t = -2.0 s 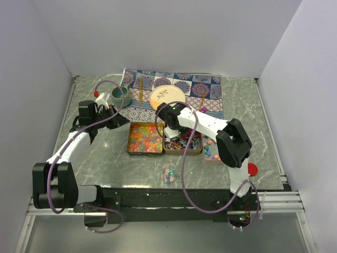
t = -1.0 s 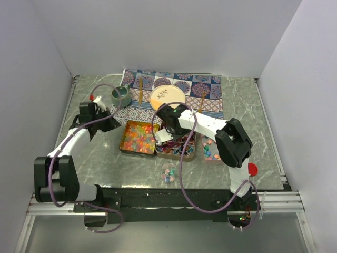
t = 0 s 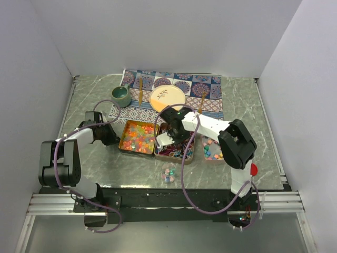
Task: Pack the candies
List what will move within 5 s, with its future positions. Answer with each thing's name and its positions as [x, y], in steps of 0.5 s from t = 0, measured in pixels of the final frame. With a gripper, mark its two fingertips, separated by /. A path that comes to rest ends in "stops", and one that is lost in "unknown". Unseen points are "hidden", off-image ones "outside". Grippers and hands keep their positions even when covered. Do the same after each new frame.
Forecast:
purple scoop: [178, 141] [178, 138] [180, 133] [184, 124] [187, 138] [188, 150] [187, 153] [184, 152] [178, 141] [158, 130] [148, 119]
robot's left gripper: [121, 140]/[121, 140] [121, 139]/[121, 139] [119, 137]/[121, 137] [110, 125]/[119, 122] [98, 122]/[107, 119] [95, 125]/[105, 121] [95, 126]/[105, 122] [95, 125]/[104, 121] [107, 121]/[111, 119] [126, 118]/[126, 118] [129, 120]/[129, 120]
robot's right gripper: [185, 138]/[183, 135] [187, 138]/[185, 135] [190, 136]/[189, 132] [197, 126]/[196, 121] [205, 144]/[202, 140] [204, 145]/[201, 140] [198, 141]/[195, 137] [198, 140]/[195, 137] [189, 130]/[187, 125] [168, 129]/[168, 125] [157, 122]/[157, 117]

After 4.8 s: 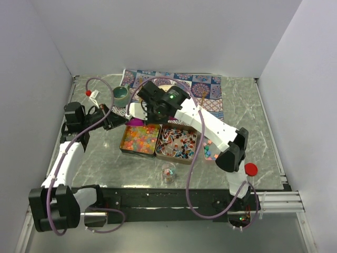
purple scoop: [148, 121] [147, 117] [161, 121] [160, 121] [153, 128] [148, 139] [146, 141] [145, 141] [144, 139] [144, 143] [143, 144]
tin of gummy candies: [141, 138] [141, 138] [141, 138] [141, 138] [141, 138] [141, 138] [141, 138] [141, 138] [141, 139] [140, 144] [139, 148]
robot's left gripper: [129, 120]/[129, 120] [128, 117]/[128, 117] [109, 132]/[109, 132] [116, 152]/[116, 152] [118, 150]/[118, 150] [119, 150]/[119, 150] [119, 150]/[119, 150] [120, 151]/[120, 151] [121, 151]/[121, 151] [120, 148]/[120, 148] [115, 141]/[115, 141]
robot's right gripper: [160, 122]/[159, 117] [153, 120]/[153, 115] [167, 118]/[166, 114] [167, 117]/[165, 113] [160, 119]/[157, 116] [157, 128]/[154, 125] [154, 130]/[151, 126] [152, 135]/[149, 132] [153, 137]/[151, 134] [151, 146]/[149, 143] [154, 143]/[151, 140]

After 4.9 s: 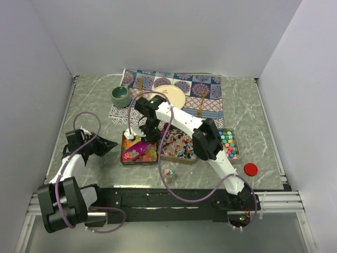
purple scoop: [143, 145] [147, 133] [177, 139] [185, 149] [187, 154] [185, 153] [184, 155] [185, 155] [174, 130] [183, 122] [201, 125]
robot's left gripper: [116, 143]/[116, 143] [109, 132]/[112, 126] [103, 132]/[111, 124] [102, 131]/[110, 124] [102, 132]/[110, 125] [103, 132]/[111, 125] [104, 133]/[111, 124] [103, 125]/[109, 117] [123, 116]/[123, 116] [133, 116]/[133, 116] [142, 114]/[142, 114]
robot's right gripper: [153, 144]/[150, 141] [157, 135]/[156, 131] [190, 138]/[188, 133] [207, 148]/[205, 144] [203, 145]/[201, 141] [198, 144]/[196, 139] [199, 144]/[196, 139] [200, 141]/[197, 137] [191, 120]/[190, 115] [173, 120]/[172, 115] [166, 116]/[166, 111]

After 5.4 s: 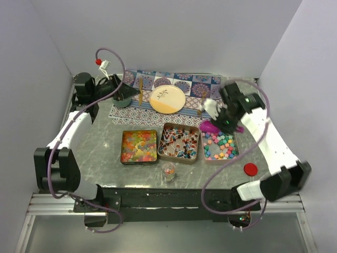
purple scoop: [217, 128] [235, 144] [239, 151] [233, 147] [227, 143] [221, 142] [219, 143] [217, 143] [216, 143] [216, 138] [202, 128]
robot's left gripper: [137, 92]/[140, 92] [137, 102]/[141, 99] [137, 103]/[142, 100] [138, 104]/[142, 101] [137, 104]/[141, 101] [136, 107]/[140, 104] [134, 106]/[139, 104] [133, 106]/[139, 104] [132, 98]/[138, 97] [132, 97]/[138, 96] [125, 92]/[134, 91]
robot's right gripper: [224, 132]/[226, 128] [240, 148]/[243, 145] [248, 155]/[250, 151] [242, 144]/[244, 141] [236, 143]/[238, 140] [230, 146]/[231, 143] [225, 151]/[227, 148] [222, 149]/[224, 146] [220, 150]/[222, 147] [222, 152]/[225, 149] [213, 124]/[215, 119]

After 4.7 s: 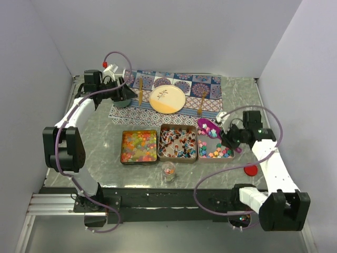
purple scoop: [216, 133] [190, 123] [185, 149] [183, 163] [184, 161] [184, 160] [183, 159] [177, 137] [159, 125] [163, 115] [199, 135]
robot's left gripper: [131, 96]/[137, 96] [116, 90]/[124, 88] [105, 104]/[116, 102] [99, 111]/[111, 109] [100, 114]/[111, 111] [101, 111]/[111, 109] [102, 110]/[112, 108] [120, 111]/[120, 111] [132, 113]/[132, 113] [133, 101]/[135, 101] [116, 114]/[123, 111]
robot's right gripper: [222, 143]/[224, 140] [201, 131]/[202, 126] [198, 156]/[197, 151] [201, 159]/[199, 154] [202, 153]/[200, 148] [201, 149]/[198, 145] [200, 147]/[197, 142] [194, 134]/[192, 129] [169, 125]/[169, 120] [172, 118]/[172, 113] [210, 137]/[209, 133]

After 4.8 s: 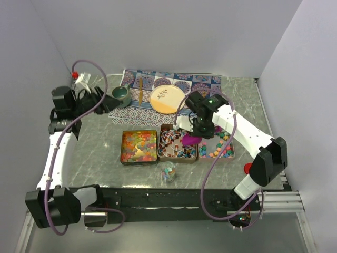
purple scoop: [200, 136] [197, 132] [194, 131] [191, 131] [188, 132] [184, 135] [181, 140] [179, 147] [177, 149] stops
tin of lollipops: [177, 143] [177, 143] [177, 143] [177, 143] [178, 144] [178, 145] [178, 145] [179, 147] [177, 149] [175, 152] [174, 153]
robot's left gripper: [117, 102]/[123, 101] [113, 121]/[120, 118] [111, 141]/[117, 135] [114, 154]/[114, 154] [122, 159]/[122, 159] [122, 157]/[122, 157] [122, 156]/[122, 156] [122, 156]/[122, 156] [120, 154]/[120, 154] [116, 151]/[116, 151] [113, 148]/[113, 148]
robot's right gripper: [207, 138]/[207, 134] [206, 131]/[206, 127] [203, 127]/[202, 123] [199, 126]/[197, 123] [195, 127]/[194, 123] [192, 131]/[190, 127] [189, 136]/[187, 133] [187, 140]/[184, 136] [180, 142]/[177, 139] [181, 149]/[179, 146] [184, 149]/[182, 146]

